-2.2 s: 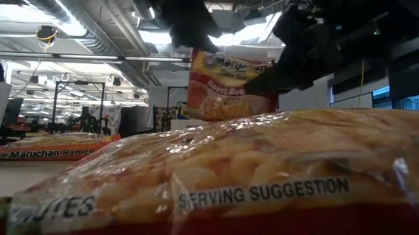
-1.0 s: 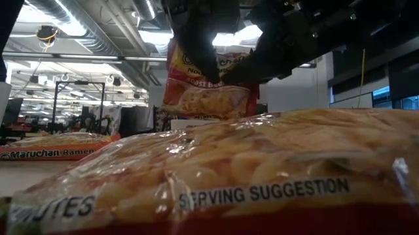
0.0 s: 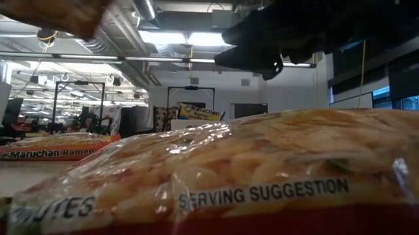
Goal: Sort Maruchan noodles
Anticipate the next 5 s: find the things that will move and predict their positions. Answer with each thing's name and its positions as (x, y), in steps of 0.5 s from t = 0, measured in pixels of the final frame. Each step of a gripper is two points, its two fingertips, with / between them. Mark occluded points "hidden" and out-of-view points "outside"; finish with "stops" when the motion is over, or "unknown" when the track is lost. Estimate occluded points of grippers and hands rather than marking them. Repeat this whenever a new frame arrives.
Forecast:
red roast beef ramen packet: (54, 5) hidden hidden (0, 52) (2, 70) (3, 88) (1, 91) (0, 93) (4, 101) (8, 110) (10, 111)
translucent white plastic bin: (1, 114) (1, 114) (1, 114) (2, 124) (4, 136) (5, 149) (5, 149) (5, 149) (7, 143) (8, 137) (9, 137)
robot's left gripper: outside outside outside outside outside outside outside outside outside (21, 78)/(2, 81) (35, 75)/(23, 81)
robot's right gripper: (221, 29)/(216, 52) (106, 6)/(126, 43) outside/(50, 81) (10, 79)/(56, 97) (14, 87)/(59, 102) (14, 111)/(58, 121) (10, 109)/(56, 121) (7, 108)/(53, 121) (0, 105)/(49, 121) outside/(44, 120) outside/(44, 120)

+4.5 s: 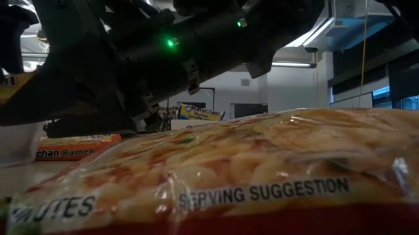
red roast beef ramen packet: (239, 181) (239, 181) (239, 181) (239, 181) (239, 181) (230, 180) (215, 179) (206, 179) (204, 178) (167, 105) (98, 28)
robot's left gripper: (21, 78)/(2, 81) (35, 75)/(23, 81) (47, 38)/(33, 33) outside (152, 99)/(149, 75) (222, 138)/(236, 103) (220, 189)/(234, 156) (205, 188)/(220, 136) (219, 161)/(221, 153) (186, 73)/(185, 72) outside
robot's right gripper: outside/(44, 120) outside/(44, 120) (1, 50)/(51, 80) outside outside outside outside/(351, 166) (387, 210)/(314, 169) (379, 202)/(311, 164) outside/(351, 100) (371, 98)/(329, 98)

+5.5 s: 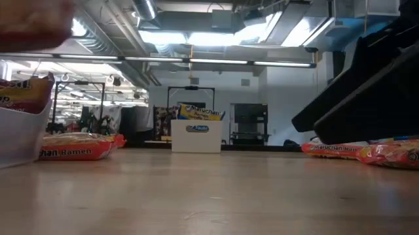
red roast beef ramen packet: (16, 16) (8, 57) (3, 86) (3, 98) (3, 103) stops
robot's left gripper: outside outside outside outside outside (89, 5)/outside (106, 16)/(103, 13) (144, 29)/(143, 23) (157, 39)/(156, 33) (157, 39)/(156, 33) (158, 41)/(159, 36)
robot's right gripper: (315, 117)/(297, 114) (317, 136)/(300, 126) (326, 144)/(304, 132) (322, 138)/(301, 127) (317, 44)/(302, 58) (300, 94)/(304, 90) (299, 112)/(303, 105) (322, 117)/(328, 113) (344, 129)/(345, 128) (344, 141)/(344, 140) (312, 140)/(312, 140)

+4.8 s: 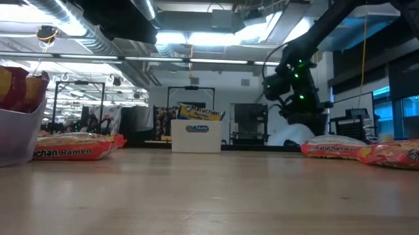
red roast beef ramen packet: hidden (301, 148) (292, 148) (285, 147) (270, 147) (265, 149) (270, 151) (265, 151) (253, 152) (247, 152) (247, 152)
robot's left gripper: (158, 40)/(158, 35) (158, 41)/(158, 36) (158, 41)/(158, 36) (160, 43)/(161, 38) (160, 44)/(161, 38) (172, 53)/(172, 46) (204, 97)/(206, 91) (230, 160)/(238, 162) (193, 140)/(200, 140) (187, 99)/(195, 88) (188, 131)/(203, 121)
robot's right gripper: (324, 139)/(324, 139) (293, 141)/(293, 141) (293, 121)/(293, 121) (300, 140)/(300, 140) (278, 139)/(278, 139) (259, 133)/(259, 133) (265, 112)/(265, 112) (273, 138)/(273, 138) (299, 136)/(299, 136) (297, 116)/(297, 116) (298, 145)/(298, 145)

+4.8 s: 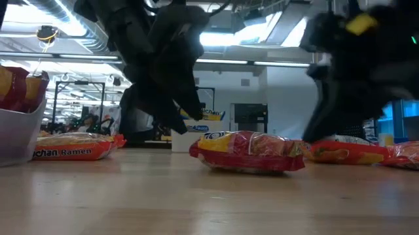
red roast beef ramen packet: (247, 152) (247, 152) (250, 150) (251, 144) (251, 138) (248, 131) (230, 123) (212, 115) (197, 114) (199, 111) (195, 108)
robot's left gripper: (184, 132)/(198, 120) (189, 143)/(208, 132) (208, 160)/(231, 145) (235, 141)/(257, 115) (236, 137)/(258, 112) (242, 131)/(252, 120) (232, 118)/(232, 118) (209, 101)/(209, 101) (197, 69)/(197, 69) (200, 68)/(200, 68) (207, 67)/(207, 67)
robot's right gripper: (304, 135)/(304, 134) (290, 142)/(290, 142) (287, 168)/(287, 168) (283, 165)/(283, 165) (268, 167)/(268, 167) (266, 167)/(266, 167) (273, 166)/(273, 166) (298, 133)/(298, 133) (303, 64)/(277, 90) (261, 75)/(238, 109) (237, 106)/(222, 127)

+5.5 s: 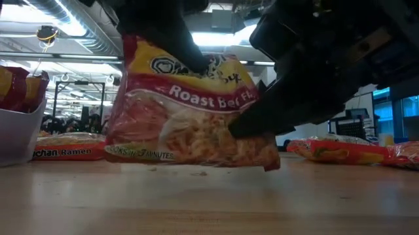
red roast beef ramen packet: (192, 110) (194, 116) (193, 121) (179, 117) (174, 109) (174, 111) (169, 111) (165, 112) (156, 102) stops
robot's left gripper: (204, 76)/(204, 70) (199, 99)/(206, 70) (208, 97)/(215, 64) (194, 106)/(199, 71) (206, 90)/(213, 58) (188, 108)/(193, 69) (179, 111)/(182, 66) (164, 110)/(165, 75) (161, 107)/(155, 60) (156, 94)/(149, 26) (154, 112)/(154, 70)
robot's right gripper: (226, 122)/(220, 128) (226, 140)/(223, 141) (223, 135)/(220, 136) (209, 126)/(207, 126) (208, 120)/(206, 121) (206, 120)/(205, 120) (198, 105)/(198, 108) (197, 104)/(197, 106) (195, 101)/(195, 102) (190, 96)/(190, 98) (190, 103)/(191, 106)

